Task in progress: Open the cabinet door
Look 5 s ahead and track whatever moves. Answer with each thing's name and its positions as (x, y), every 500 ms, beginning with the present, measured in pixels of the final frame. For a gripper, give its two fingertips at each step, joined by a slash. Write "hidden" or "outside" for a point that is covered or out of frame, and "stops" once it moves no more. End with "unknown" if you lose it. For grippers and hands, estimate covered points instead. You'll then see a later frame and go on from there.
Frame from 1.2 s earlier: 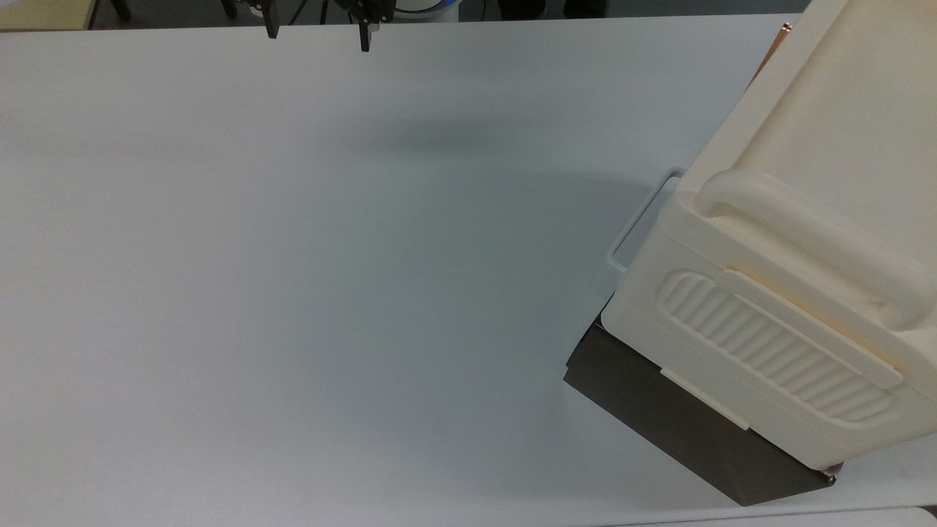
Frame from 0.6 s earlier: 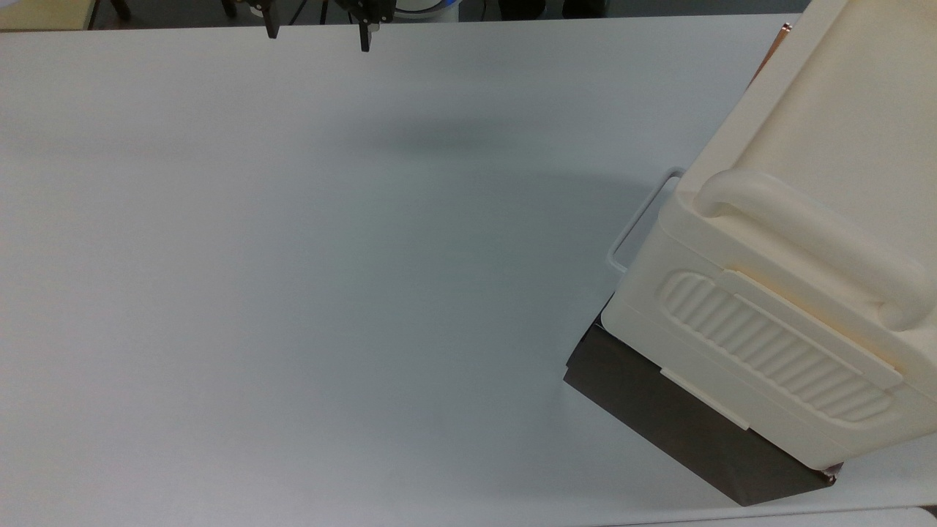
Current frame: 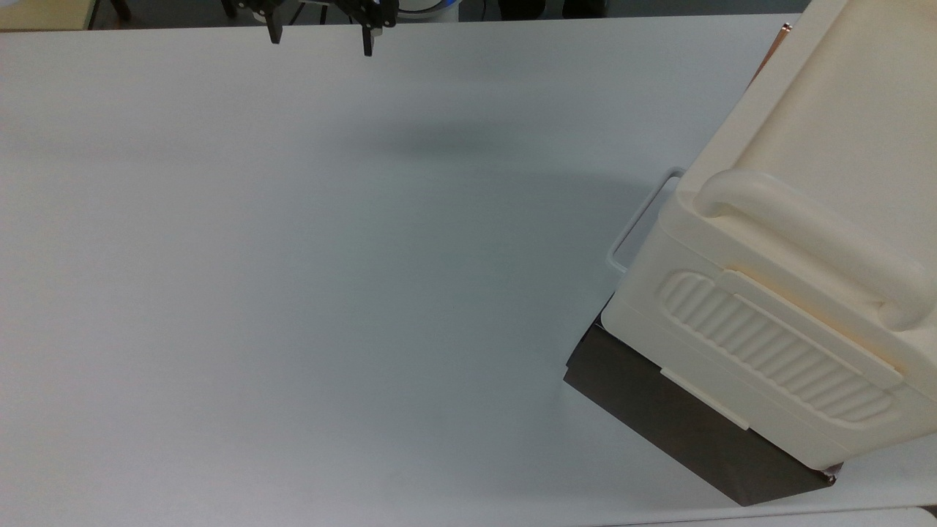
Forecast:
cream cabinet door with copper handle: (710, 146) (710, 146) (710, 146) (710, 146) (710, 146) (710, 146) (710, 146) (709, 146) (699, 139) (676, 131) (666, 128)
gripper: (285, 40)/(367, 51) (379, 65)/(462, 65) (513, 44)/(589, 16) (629, 20)/outside (712, 62)/(757, 20) (749, 67)/(771, 45) (767, 61)/(782, 45) (767, 60)/(774, 53) (736, 48)/(743, 40) (601, 34)/outside outside

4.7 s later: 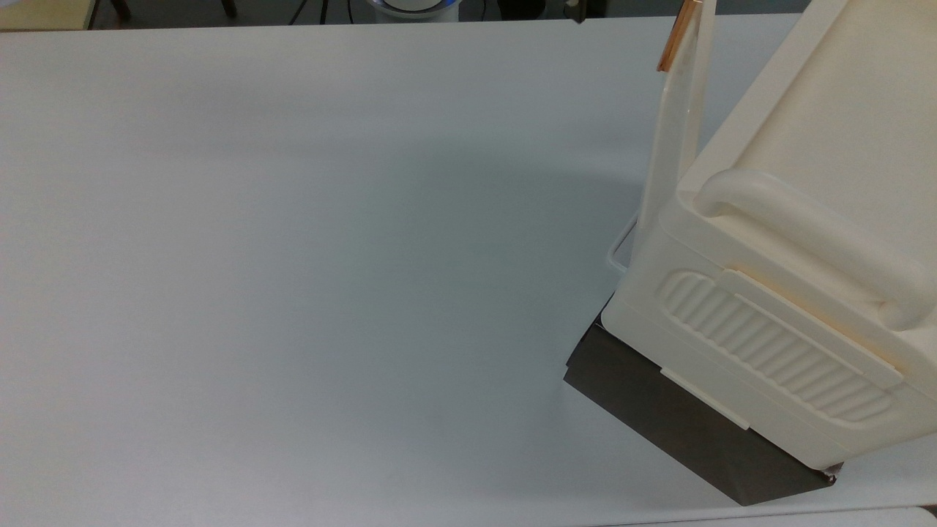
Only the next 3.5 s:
cream cabinet door with copper handle: (669, 129) (663, 128) (661, 127) (655, 127) (607, 136) (546, 168) (518, 200) (518, 200)
gripper: (579, 21)/outside outside outside outside (611, 38)/(692, 6) (475, 60)/(564, 44) (371, 70)/(457, 67) (325, 57)/(409, 59)

